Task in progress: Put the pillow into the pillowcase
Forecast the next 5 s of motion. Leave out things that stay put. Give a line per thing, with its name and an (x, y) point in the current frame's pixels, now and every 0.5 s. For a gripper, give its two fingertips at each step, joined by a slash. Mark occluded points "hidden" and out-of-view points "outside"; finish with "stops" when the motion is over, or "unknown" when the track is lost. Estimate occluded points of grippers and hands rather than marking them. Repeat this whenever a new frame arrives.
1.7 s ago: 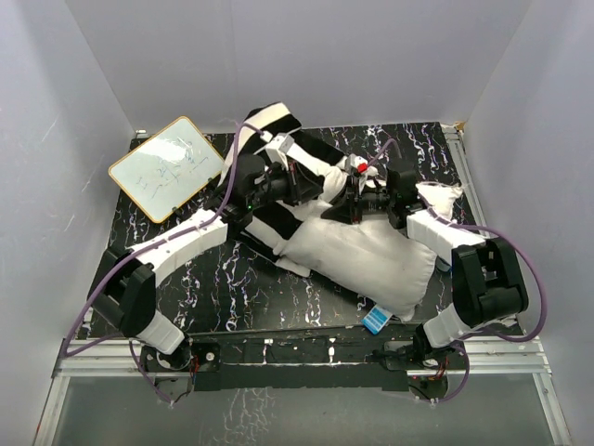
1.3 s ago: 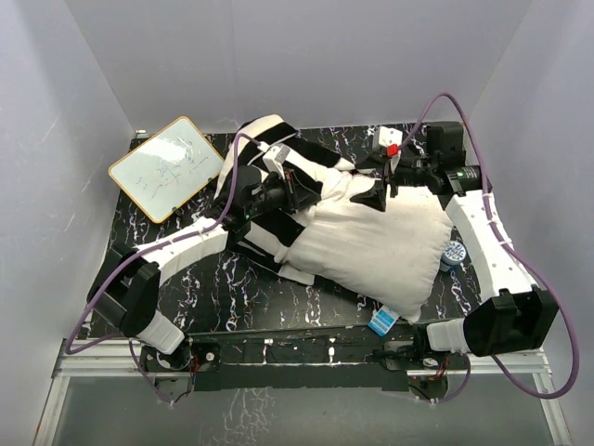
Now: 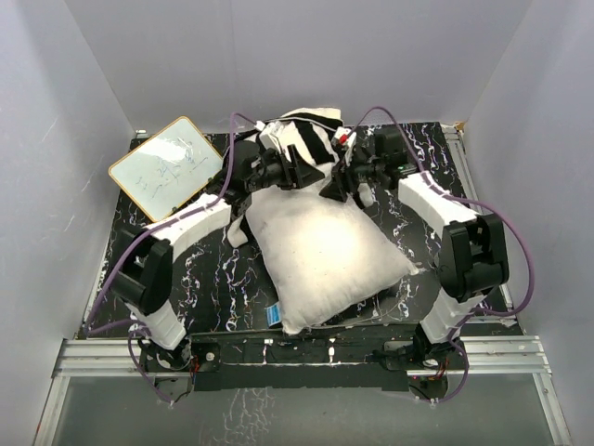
white pillow: (320, 243) (321, 243) (323, 243) (332, 232) (325, 201) (327, 204) (328, 209) (329, 212) stops
black-and-white striped pillowcase: (286, 160) (284, 161) (281, 163) (281, 161) (247, 181) (244, 187) (242, 193) (241, 197) (245, 202) (246, 209) (244, 210)
yellow-framed whiteboard: (166, 169) (166, 169) (166, 169) (166, 169) (165, 169) (161, 172) (156, 174) (153, 176) stops
robot's left gripper: (313, 175)/(324, 175) (242, 214)/(268, 218) (230, 228)/(253, 222) (263, 223)/(264, 222) (280, 243)/(281, 243) (258, 241)/(277, 243) (255, 210)/(277, 210) (258, 202)/(266, 203) (296, 190)/(298, 190) (297, 235)/(299, 235) (270, 205)/(292, 208)
robot's right gripper: (319, 193)/(327, 177) (304, 224)/(298, 186) (290, 237)/(289, 213) (301, 211)/(301, 208) (305, 186)/(306, 183) (309, 238)/(306, 217) (302, 210)/(308, 188) (300, 207)/(309, 191) (297, 185)/(298, 184) (310, 222)/(312, 210) (320, 161)/(330, 136)

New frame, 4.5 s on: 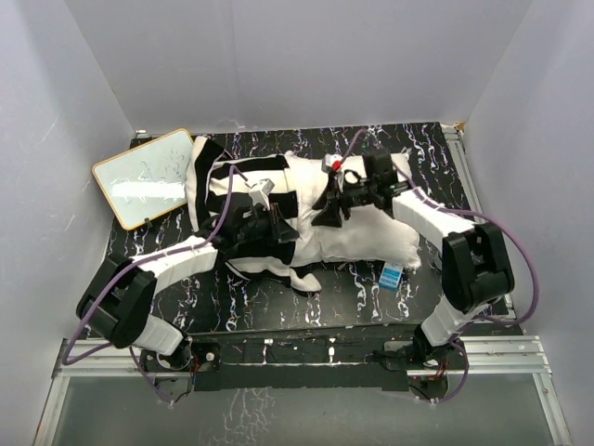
white pillow: (334, 210) (332, 212) (331, 214) (339, 203) (360, 182) (362, 204) (367, 194) (369, 187) (364, 186) (363, 186) (355, 194)
black-and-white striped pillowcase: (245, 209) (244, 210) (242, 211) (252, 193) (273, 157) (270, 171) (271, 168) (272, 164) (274, 161) (271, 163) (266, 179)
robot's left gripper: (297, 235)/(299, 235) (268, 200)/(291, 203) (267, 165)/(294, 161) (288, 153)/(291, 153) (318, 159)/(320, 160) (309, 206)/(311, 206) (311, 193)/(314, 193) (313, 186)/(320, 188) (296, 161)/(316, 163) (313, 158)/(316, 158) (345, 141)/(347, 141)
robot's right gripper: (311, 221)/(313, 207) (319, 163)/(329, 140) (315, 181)/(317, 178) (316, 176)/(317, 173) (333, 154)/(334, 152) (330, 228)/(330, 216) (337, 213)/(339, 179) (335, 192)/(340, 171) (331, 184)/(333, 180) (331, 185)/(332, 181) (322, 160)/(324, 156)

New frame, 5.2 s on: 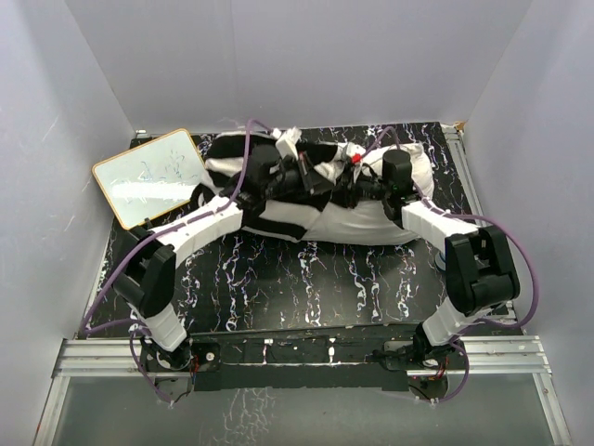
white pillow: (351, 197) (352, 199) (344, 196) (357, 171) (346, 199) (339, 202) (345, 204) (338, 198) (331, 192) (329, 195) (329, 201)
black-and-white striped pillowcase: (264, 186) (262, 192) (264, 173) (278, 154) (268, 181) (260, 195) (262, 195) (263, 177) (264, 158) (261, 171) (256, 194)
robot's left gripper: (334, 186)/(336, 186) (320, 206)/(321, 206) (335, 164)/(336, 164) (350, 145)/(351, 145) (312, 233)/(326, 238) (309, 168)/(335, 176) (307, 176)/(336, 182) (334, 180)/(336, 181) (381, 140)/(382, 139) (334, 236)/(339, 235) (306, 162)/(335, 164)
robot's right gripper: (319, 196)/(320, 192) (353, 196)/(356, 159) (325, 190)/(326, 186) (340, 149)/(342, 146) (333, 231)/(333, 227) (333, 239)/(332, 230) (357, 234)/(355, 213) (341, 218)/(344, 198) (330, 148)/(331, 146) (328, 209)/(333, 197) (357, 196)/(369, 175)

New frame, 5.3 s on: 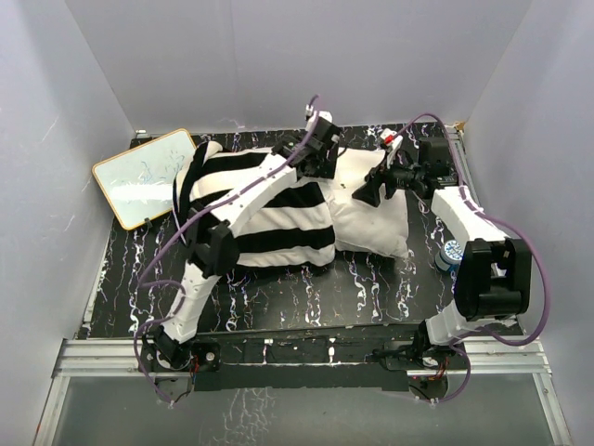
white pillow: (329, 204) (329, 204) (329, 201) (323, 204) (323, 201) (323, 204) (340, 185) (329, 218) (314, 251) (314, 251) (338, 185)
black-and-white striped pillowcase: (252, 210) (252, 210) (263, 203) (244, 212) (238, 209) (238, 208) (263, 209) (247, 231) (226, 249) (226, 249) (254, 199)
robot's left gripper: (297, 167)/(323, 171) (304, 156)/(307, 156) (351, 138)/(353, 138) (330, 200)/(331, 200) (311, 200)/(312, 200) (310, 208)/(311, 209) (330, 130)/(332, 131) (317, 231)/(319, 231) (280, 179)/(304, 182) (277, 185)/(300, 192) (310, 143)/(313, 144)
robot's right gripper: (353, 194)/(365, 178) (330, 190)/(342, 165) (320, 171)/(322, 170) (315, 201)/(317, 198) (339, 189)/(348, 154) (329, 184)/(329, 177) (323, 121)/(325, 117) (315, 222)/(315, 218) (307, 230)/(307, 226) (307, 230)/(307, 227) (318, 193)/(319, 189)

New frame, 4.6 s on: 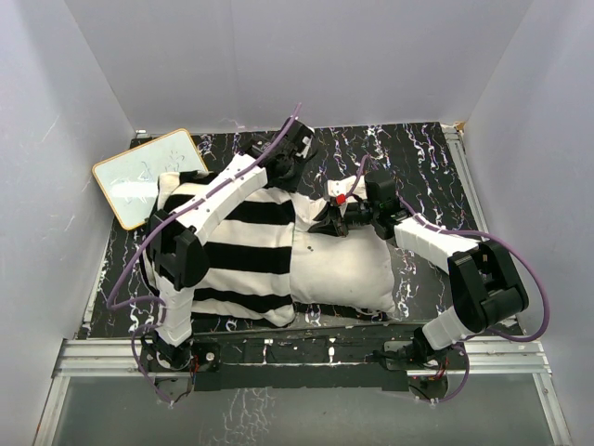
white pillow: (314, 251) (346, 162) (333, 168) (314, 195) (316, 203) (319, 211) (320, 216) (320, 216) (321, 213) (324, 214) (327, 216)
black-and-white striped pillowcase: (226, 249) (263, 181) (246, 186) (221, 207) (224, 212) (226, 216) (227, 219) (228, 223) (231, 233) (235, 238) (237, 240)
yellow-framed whiteboard: (152, 178) (152, 178) (148, 181) (144, 184) (144, 184) (144, 184) (144, 184) (143, 187) (139, 195) stops
robot's left gripper: (281, 185)/(289, 188) (325, 109)/(328, 110) (316, 198)/(318, 198) (318, 243)/(319, 244) (308, 255)/(310, 256) (263, 225)/(286, 228) (258, 235)/(277, 235) (271, 234)/(274, 234) (309, 242)/(311, 243) (276, 245)/(294, 249) (265, 206)/(288, 207)
robot's right gripper: (307, 230)/(307, 226) (330, 147)/(331, 144) (323, 228)/(323, 224) (341, 265)/(332, 241) (310, 230)/(310, 205) (307, 227)/(307, 223) (306, 227)/(307, 224) (305, 225)/(306, 222) (296, 212)/(298, 209) (308, 253)/(305, 236) (300, 221)/(300, 190)

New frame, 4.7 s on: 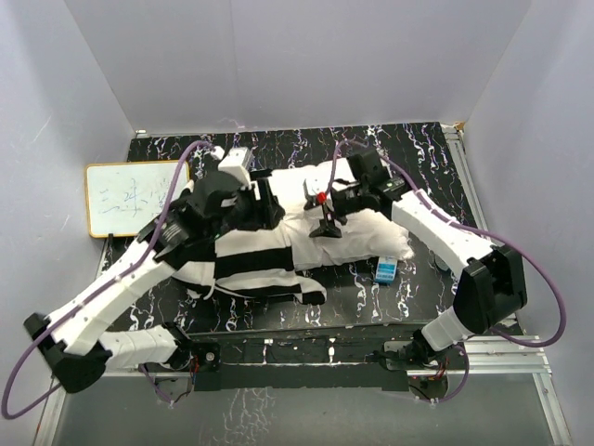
white pillow: (327, 216) (327, 216) (329, 209) (338, 199) (346, 189) (353, 183) (352, 197) (351, 210) (354, 213) (359, 209) (362, 210)
black-and-white striped pillowcase: (237, 240) (238, 240) (252, 225) (257, 220) (261, 216) (264, 212) (263, 214) (262, 215) (262, 216) (267, 207) (274, 196)
robot's left gripper: (263, 211)/(285, 211) (271, 209)/(276, 210) (320, 173)/(323, 173) (338, 244)/(341, 245) (279, 220)/(303, 226) (273, 155)/(302, 146) (283, 162)/(312, 153) (306, 169)/(320, 169) (312, 169)/(314, 170) (334, 155)/(336, 157) (363, 104)/(365, 105)
robot's right gripper: (308, 236)/(303, 210) (299, 224)/(301, 200) (299, 180)/(301, 178) (328, 227)/(330, 218) (349, 211)/(352, 181) (351, 155)/(361, 129) (345, 202)/(346, 200) (341, 211)/(341, 209) (353, 192)/(362, 162) (343, 185)/(344, 182) (359, 123)/(361, 121)

